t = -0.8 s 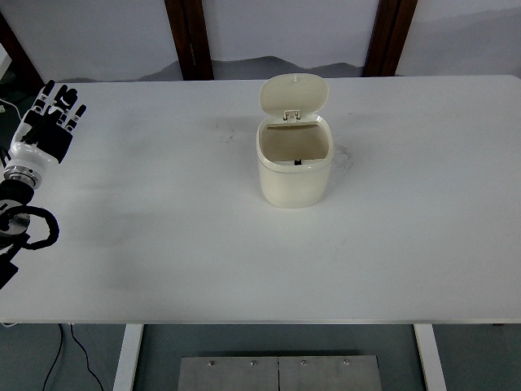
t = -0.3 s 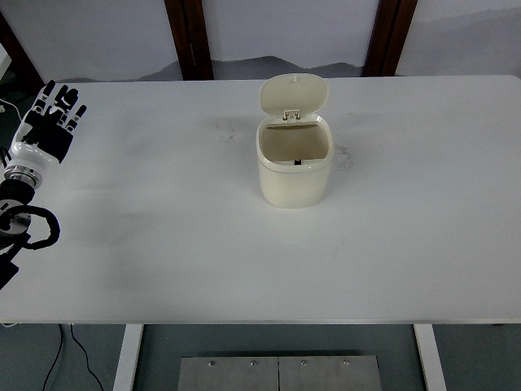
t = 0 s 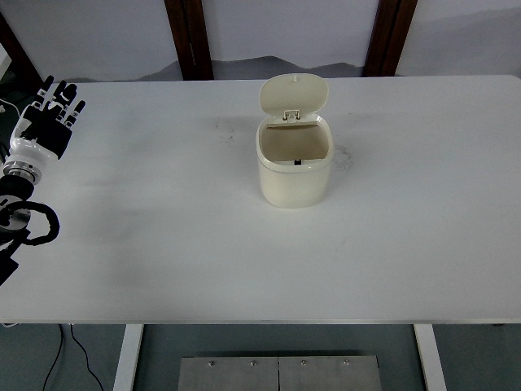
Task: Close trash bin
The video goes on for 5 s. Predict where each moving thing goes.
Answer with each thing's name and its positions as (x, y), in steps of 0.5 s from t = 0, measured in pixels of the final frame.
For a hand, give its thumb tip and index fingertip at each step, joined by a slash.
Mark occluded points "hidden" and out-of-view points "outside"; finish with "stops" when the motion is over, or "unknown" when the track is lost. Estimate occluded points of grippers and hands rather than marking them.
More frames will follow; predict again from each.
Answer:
black and white robot hand: (74, 86)/(52, 77) (74, 85)/(52, 76) (70, 76)/(48, 67) (61, 64)/(38, 53) (62, 59)/(38, 49) (68, 48)/(44, 35) (125, 22)/(95, 6) (191, 54)/(185, 9) (248, 96)/(270, 23) (268, 115)/(298, 50) (279, 134)/(315, 73)

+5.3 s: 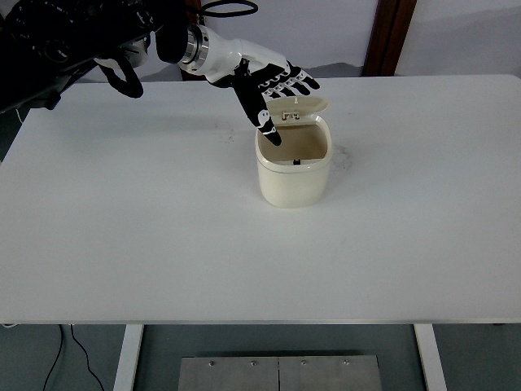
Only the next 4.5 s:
cream trash bin with hinged lid: (294, 152) (296, 158) (296, 160) (296, 162) (294, 163) (289, 161) stops
black and white robot hand: (279, 144)/(318, 87) (289, 173)/(331, 121) (284, 188)/(328, 138) (289, 199)/(333, 149) (290, 191)/(332, 141) (289, 164)/(325, 111) (241, 45)/(236, 3) (140, 17)/(108, 0) (73, 54)/(44, 39) (76, 98)/(54, 92)

